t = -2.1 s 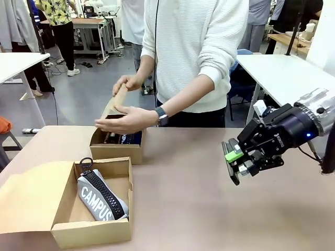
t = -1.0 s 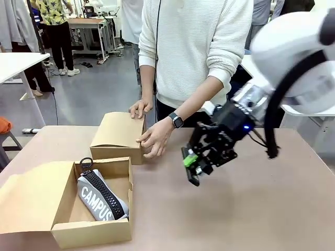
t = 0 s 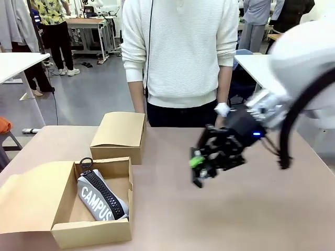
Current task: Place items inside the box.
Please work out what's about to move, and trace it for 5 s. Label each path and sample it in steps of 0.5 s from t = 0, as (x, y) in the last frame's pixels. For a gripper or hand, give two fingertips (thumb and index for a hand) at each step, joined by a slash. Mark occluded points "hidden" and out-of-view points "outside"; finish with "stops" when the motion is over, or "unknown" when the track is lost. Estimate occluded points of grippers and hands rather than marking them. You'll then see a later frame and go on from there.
black stapler: (198, 167) (149, 183) (120, 190) (118, 186) (118, 186) (121, 191) stops
hand on the left: (145, 125)/(141, 132) outside outside outside outside outside outside outside outside (159, 131)/(155, 138) (160, 131)/(157, 138)
hand on the right: (216, 129)/(219, 135) (216, 131)/(219, 137) (217, 131)/(220, 138) (218, 131)/(222, 138) (220, 131)/(224, 138) (223, 132)/(227, 138) (228, 132)/(231, 139) (229, 132)/(231, 139) (225, 132)/(228, 139) (221, 132)/(224, 139) (221, 132)/(224, 139)
robot's right gripper: (194, 173)/(185, 166) (131, 182)/(120, 180) (122, 188)/(111, 189) (120, 182)/(109, 182) (127, 179)/(100, 180) (126, 178)/(99, 179) (131, 171)/(104, 169) (186, 142)/(165, 121) (266, 143)/(258, 108) (321, 165)/(321, 129) (316, 165)/(315, 128)

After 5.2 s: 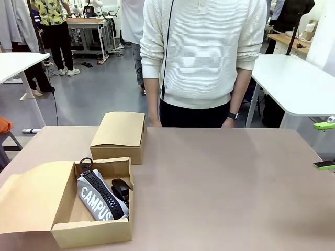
black stapler: (122, 192) (122, 192) (122, 192) (122, 192) (122, 192) (122, 192) (122, 192) (122, 192) (130, 192) stops
large cardboard box: (72, 203) (72, 203) (72, 203) (72, 203) (72, 203) (72, 203) (72, 203) (72, 203) (76, 201) (81, 197) (87, 193)
grey CAMPUS pencil case: (102, 198) (102, 198) (102, 198) (102, 198) (102, 198) (102, 198) (102, 198) (102, 198) (109, 197) stops
hand on the right: (221, 132)/(225, 139) (224, 132)/(227, 139) (226, 134)/(229, 141) (229, 135)/(232, 142) stops
robot's left gripper: outside outside outside outside outside outside outside outside/(3, 183) (13, 193)/(20, 170) (10, 177)/(18, 152) (24, 168)/(34, 143)

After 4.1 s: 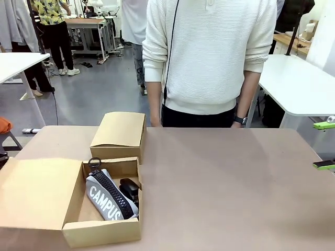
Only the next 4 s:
large cardboard box: (76, 200) (82, 196) (88, 193) (95, 193) (102, 199) (105, 199) stops
robot's left gripper: (14, 190)/(21, 167) (10, 173)/(18, 149) (34, 167)/(44, 142) (88, 173)/(98, 149) (112, 190)/(124, 166) (113, 192)/(124, 168) (70, 161)/(88, 139) outside/(12, 133) (3, 145)/(14, 161)

